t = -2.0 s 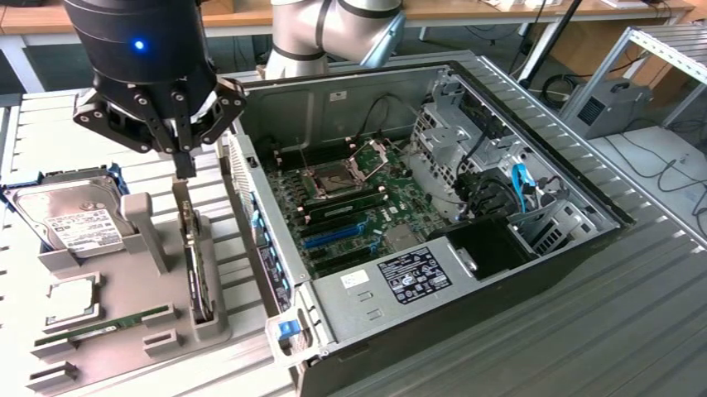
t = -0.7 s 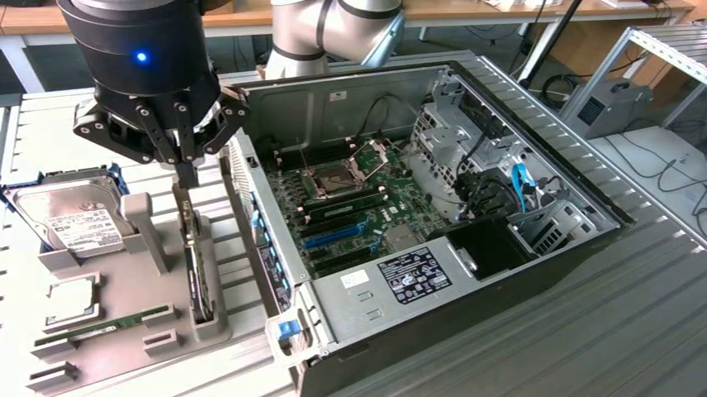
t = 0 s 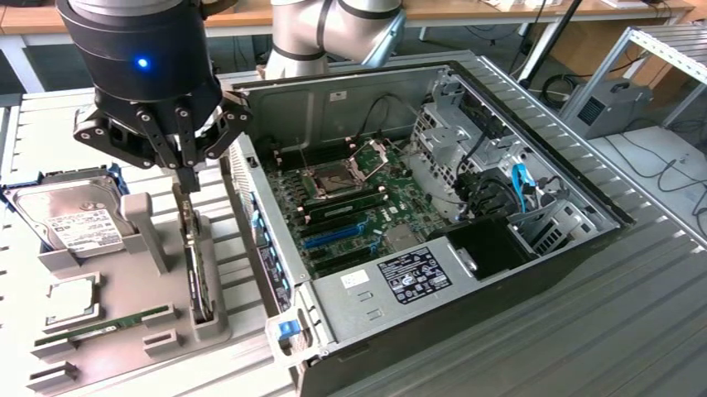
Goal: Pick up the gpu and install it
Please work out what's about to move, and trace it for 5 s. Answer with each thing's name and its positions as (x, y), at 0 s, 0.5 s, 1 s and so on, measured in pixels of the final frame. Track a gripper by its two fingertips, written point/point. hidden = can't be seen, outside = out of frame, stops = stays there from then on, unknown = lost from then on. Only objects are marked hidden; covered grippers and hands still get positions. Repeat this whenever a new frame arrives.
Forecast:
gripper: (193, 187)/(192, 187) (194, 190)/(193, 190) (195, 193)/(194, 194) (196, 197)/(195, 197) (197, 201)/(196, 201) (198, 205)/(197, 205) (198, 206)/(197, 206) (198, 206)/(197, 206) (198, 206)/(197, 206) (217, 210)/(181, 217) (219, 216)/(184, 224)

